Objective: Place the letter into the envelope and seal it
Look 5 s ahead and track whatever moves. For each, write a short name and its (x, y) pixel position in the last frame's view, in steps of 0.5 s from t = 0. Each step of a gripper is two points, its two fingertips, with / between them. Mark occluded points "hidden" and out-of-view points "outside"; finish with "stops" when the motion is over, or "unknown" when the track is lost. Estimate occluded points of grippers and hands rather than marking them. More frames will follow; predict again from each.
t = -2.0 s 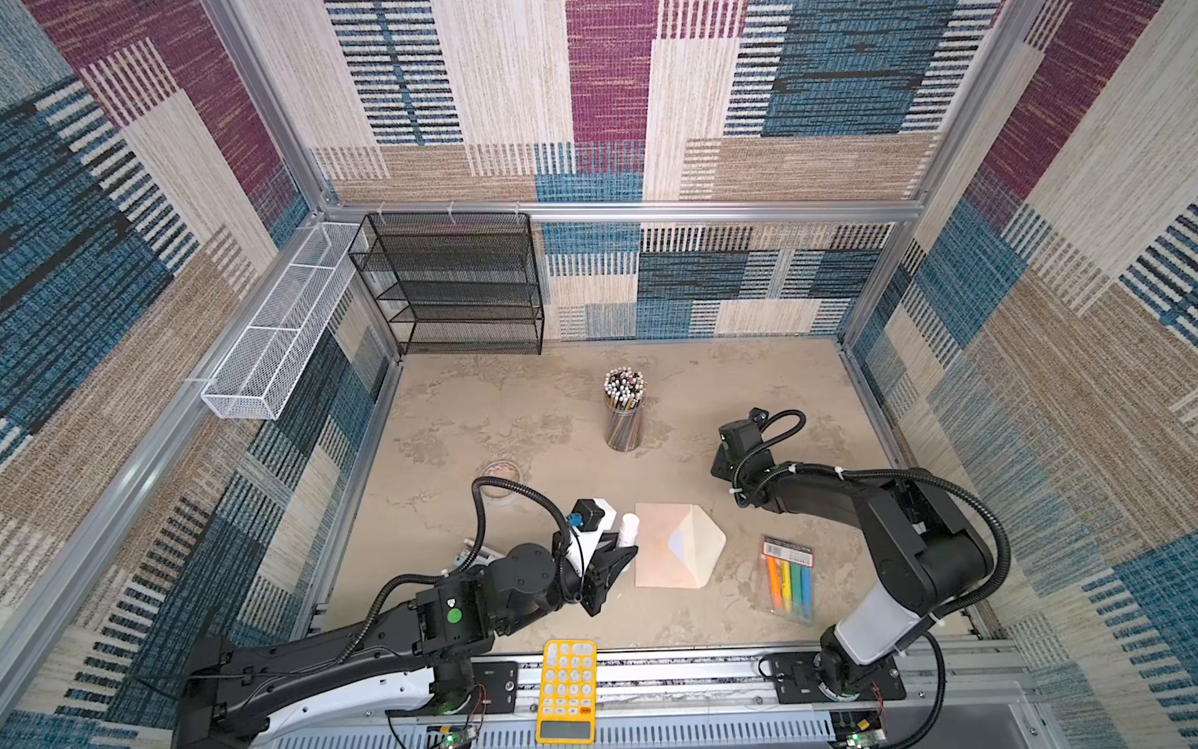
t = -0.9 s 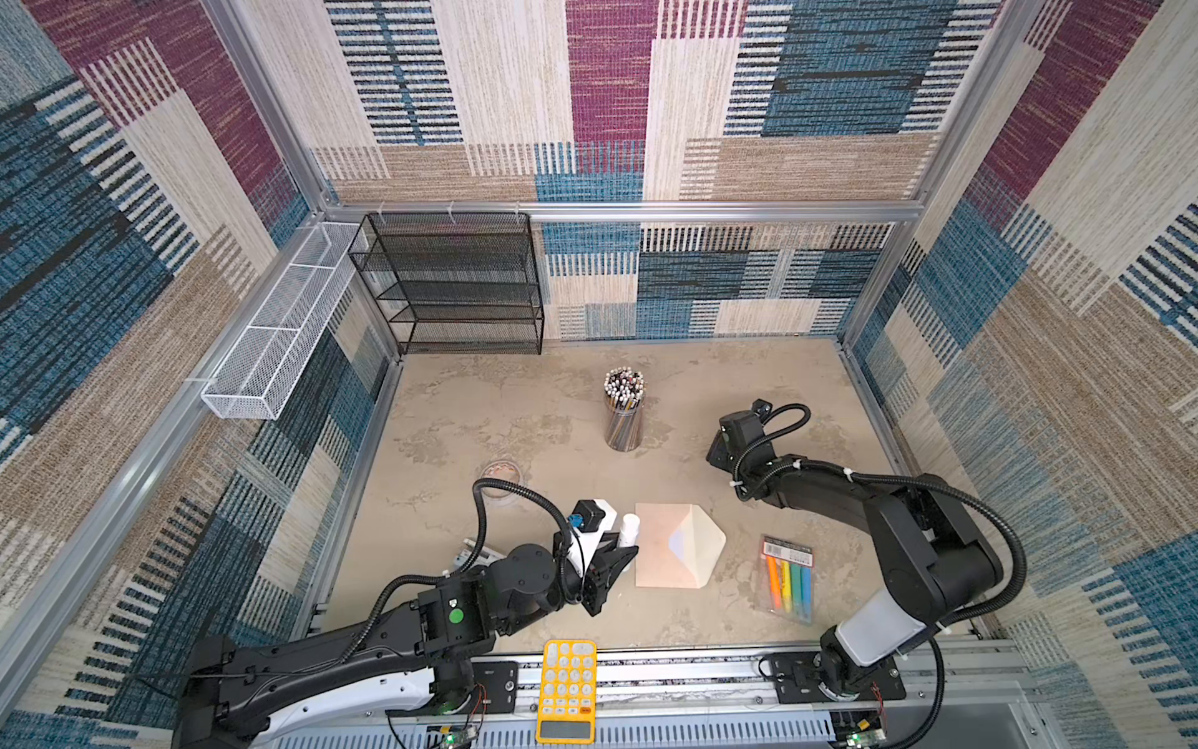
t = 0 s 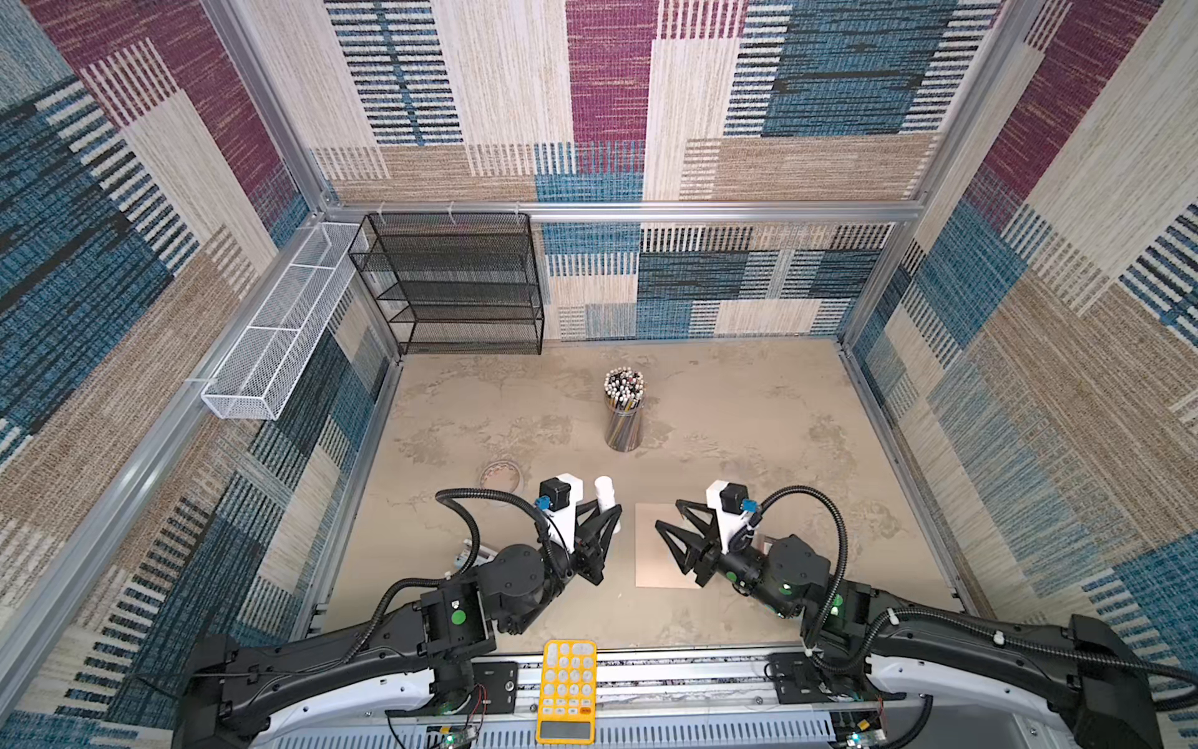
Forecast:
white glue stick: (608, 504) (618, 491) (620, 491) (624, 492) (627, 491) (630, 493) (629, 497) (624, 510) (612, 522) (598, 505) (593, 478)
robot's left gripper: (607, 501)/(619, 507) (616, 489)/(628, 493) (620, 489)/(632, 492) (624, 491)/(635, 494) (630, 489)/(641, 492) (630, 489)/(646, 493) (627, 491)/(639, 494) (627, 497)/(637, 503) (625, 528)/(632, 537) (595, 494)/(605, 499) (593, 466)/(605, 467)
robot's right gripper: (658, 522)/(678, 503) (633, 540)/(655, 515) (621, 529)/(643, 508) (621, 517)/(634, 506) (627, 515)/(638, 505) (629, 519)/(640, 509) (627, 522)/(638, 512) (623, 534)/(632, 522) (619, 572)/(624, 557) (625, 567)/(646, 531) (599, 531)/(627, 502)

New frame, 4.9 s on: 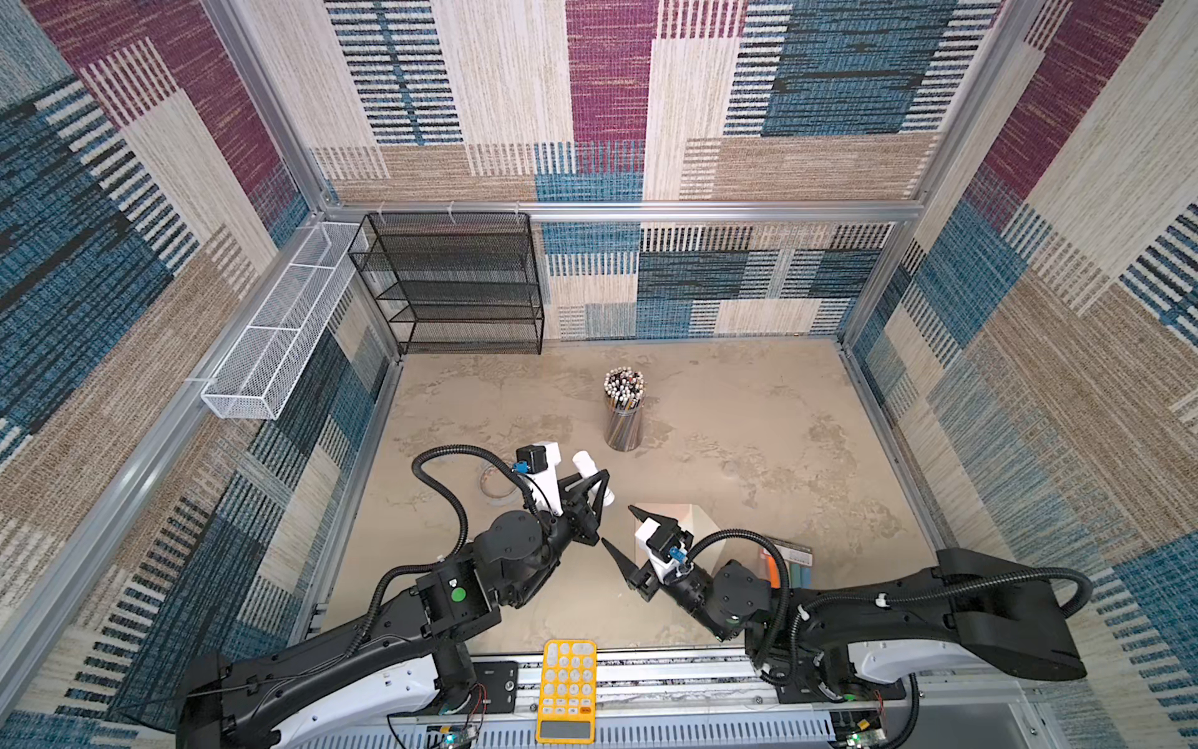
white glue stick: (593, 479) (592, 474) (593, 475) (595, 476) (599, 476) (606, 491) (615, 520) (608, 518) (591, 489) (598, 475) (601, 474)
robot's left gripper: (594, 471)/(606, 473) (592, 467)/(604, 467) (592, 471)/(603, 471) (594, 472)/(606, 473) (597, 472)/(609, 472) (612, 485)/(622, 490) (626, 522)/(633, 532) (617, 524)/(625, 534) (594, 481)/(606, 485) (599, 469)/(611, 472) (602, 468)/(614, 472)
robot's right gripper: (604, 538)/(630, 508) (588, 514)/(619, 487) (589, 501)/(608, 484) (592, 498)/(610, 483) (597, 497)/(609, 486) (603, 515)/(613, 502) (610, 559)/(614, 543) (611, 571)/(622, 529) (604, 535)/(631, 499) (591, 508)/(615, 485) (596, 497)/(611, 484)

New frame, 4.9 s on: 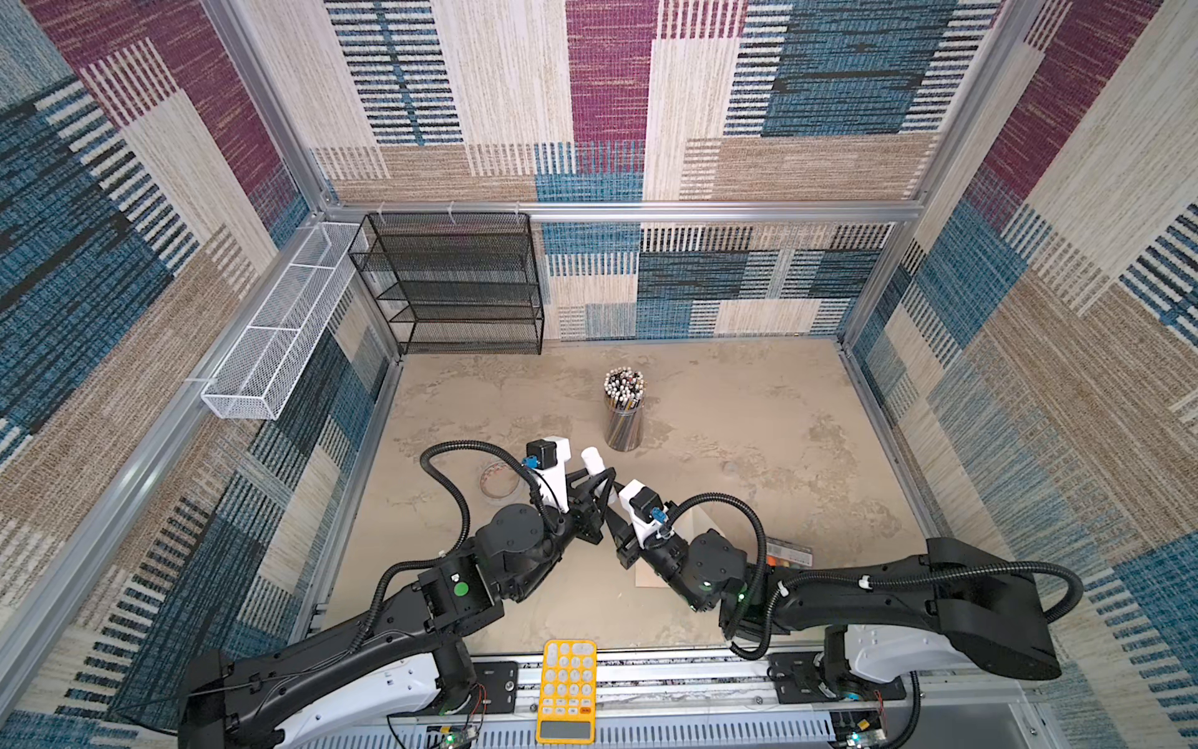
white glue stick: (601, 474) (604, 474) (611, 482) (623, 523) (608, 515) (594, 492) (601, 477) (603, 473) (603, 474) (603, 476) (599, 507)
robot's left gripper: (601, 468)/(613, 471) (604, 469)/(617, 472) (614, 472)/(625, 477) (632, 516)/(638, 528) (633, 543)/(638, 556) (598, 482)/(609, 487) (603, 464)/(615, 468) (604, 467)/(616, 470) (604, 468)/(616, 471) (606, 472)/(617, 475) (608, 502)/(616, 510)
robot's right gripper: (596, 498)/(611, 484) (599, 495)/(610, 485) (603, 499)/(614, 489) (612, 554)/(616, 539) (620, 588)/(622, 560) (611, 554)/(632, 517) (595, 513)/(622, 489) (597, 496)/(612, 484) (598, 495)/(610, 486) (598, 499)/(609, 489) (595, 537)/(602, 523)

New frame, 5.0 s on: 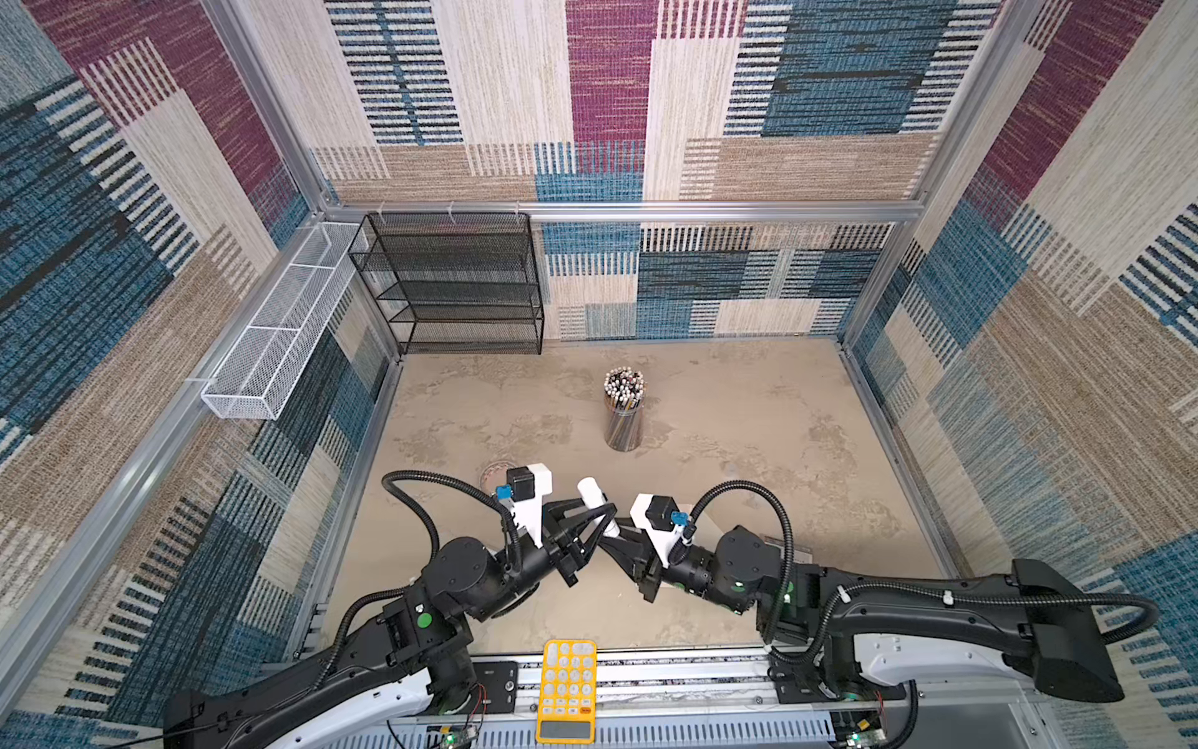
white glue stick: (599, 507) (608, 552) (581, 521) (578, 491) (585, 486) (588, 483) (589, 484) (598, 505) (610, 543) (615, 551) (609, 525)
robot's left gripper: (608, 502)/(616, 510) (619, 543)/(624, 556) (581, 510)/(591, 516) (582, 482)/(594, 485) (587, 478)/(600, 481) (588, 479)/(601, 482) (589, 480)/(601, 483) (597, 492)/(608, 497) (620, 543)/(625, 555) (621, 537)/(627, 547) (590, 479)/(603, 482)
robot's right gripper: (595, 537)/(602, 523) (606, 588)/(607, 572) (605, 578)/(617, 543) (576, 532)/(601, 504) (579, 509)/(596, 494) (580, 504)/(593, 493) (580, 503)/(592, 493) (583, 520)/(593, 508) (603, 586)/(605, 569) (611, 604)/(616, 563) (600, 544)/(623, 511)

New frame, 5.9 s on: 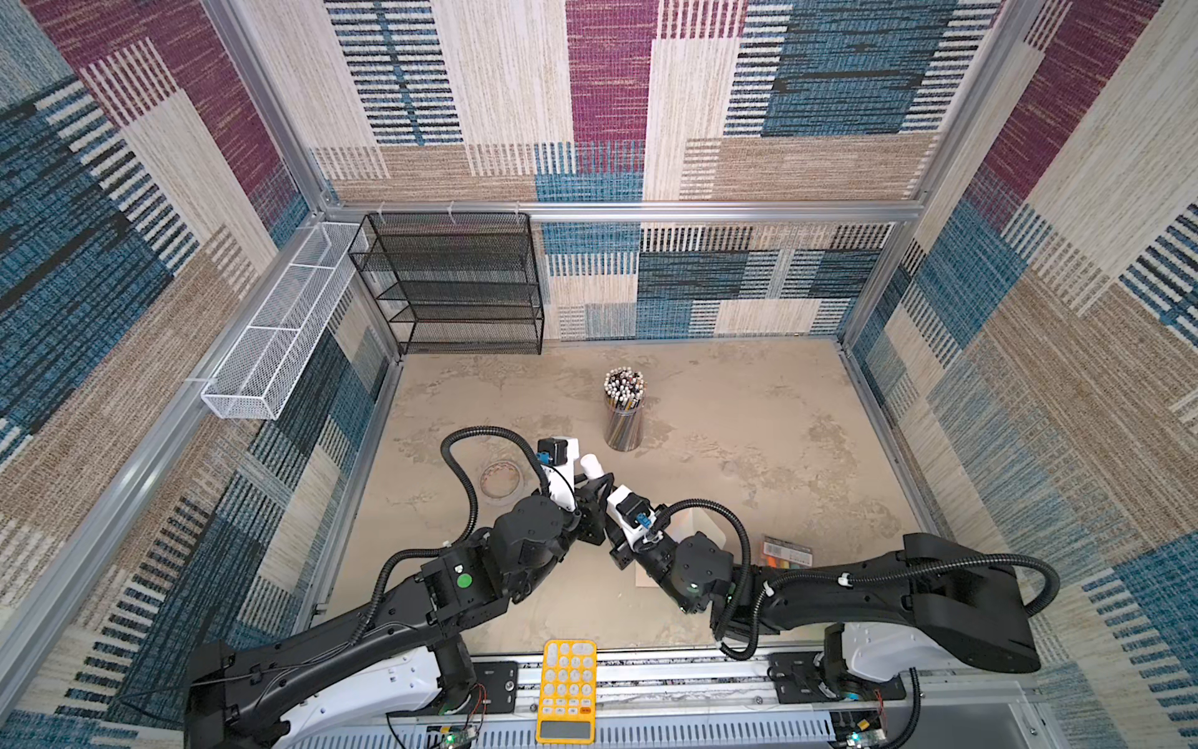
white glue stick: (599, 477) (600, 477) (601, 477) (606, 479) (620, 515) (627, 551) (607, 528) (593, 494) (596, 477) stops
robot's left gripper: (598, 474)/(612, 476) (600, 476)/(613, 478) (600, 475)/(612, 478) (606, 476)/(618, 478) (628, 503)/(638, 510) (642, 554)/(646, 566) (612, 526)/(620, 535) (595, 474)/(608, 477) stops
robot's right gripper: (592, 500)/(608, 486) (590, 499)/(609, 483) (593, 497)/(604, 487) (597, 499)/(609, 489) (610, 538)/(617, 524) (616, 601)/(616, 584) (622, 598)/(627, 558) (588, 531)/(612, 500) (584, 502)/(610, 481) stops

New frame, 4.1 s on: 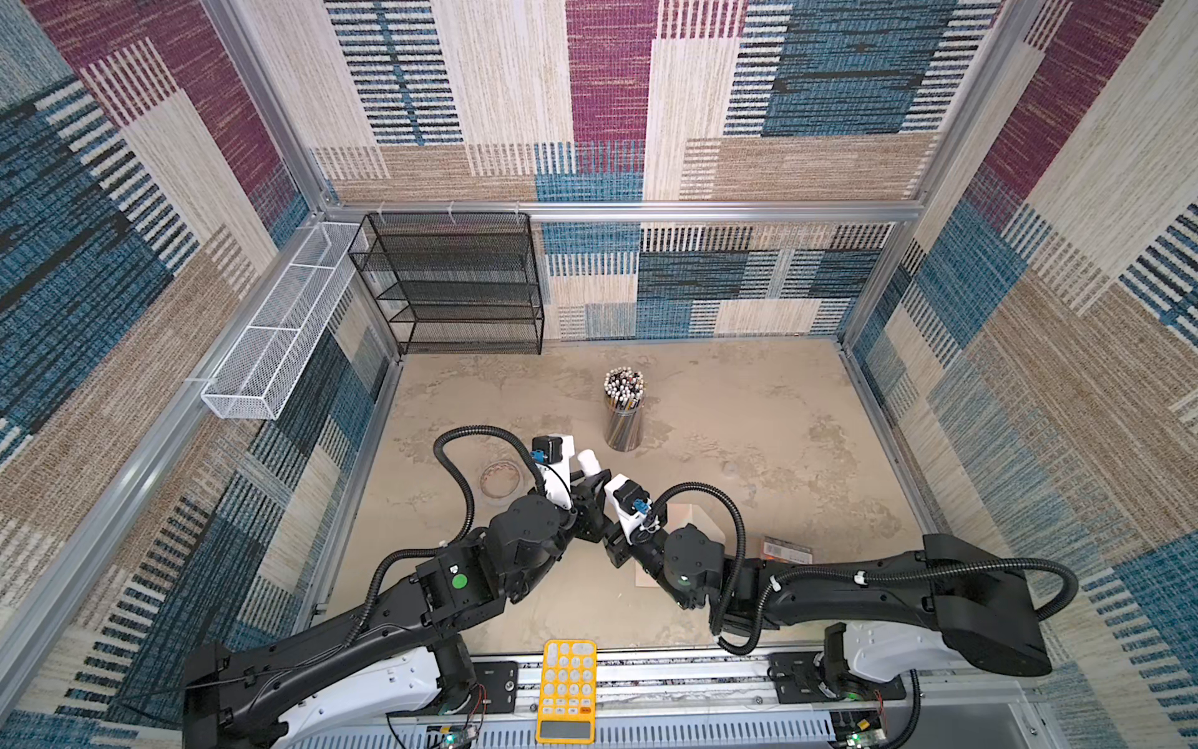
white glue stick: (597, 474) (601, 474) (601, 474) (605, 474) (605, 474) (605, 474) (603, 485) (607, 531) (600, 538) (584, 485) (589, 480)
robot's left gripper: (596, 471)/(609, 473) (602, 473)/(615, 475) (600, 472)/(613, 475) (603, 473)/(616, 476) (603, 473)/(616, 476) (602, 474)/(615, 476) (605, 481)/(617, 485) (622, 534)/(630, 545) (604, 526)/(613, 536) (586, 480)/(599, 484) (591, 474)/(604, 477)
robot's right gripper: (586, 500)/(607, 482) (592, 492)/(604, 482) (594, 499)/(607, 488) (595, 496)/(606, 486) (593, 497)/(606, 485) (592, 498)/(604, 487) (592, 509)/(603, 497) (596, 575)/(600, 558) (603, 589)/(613, 545) (590, 537)/(612, 504) (583, 506)/(602, 486)

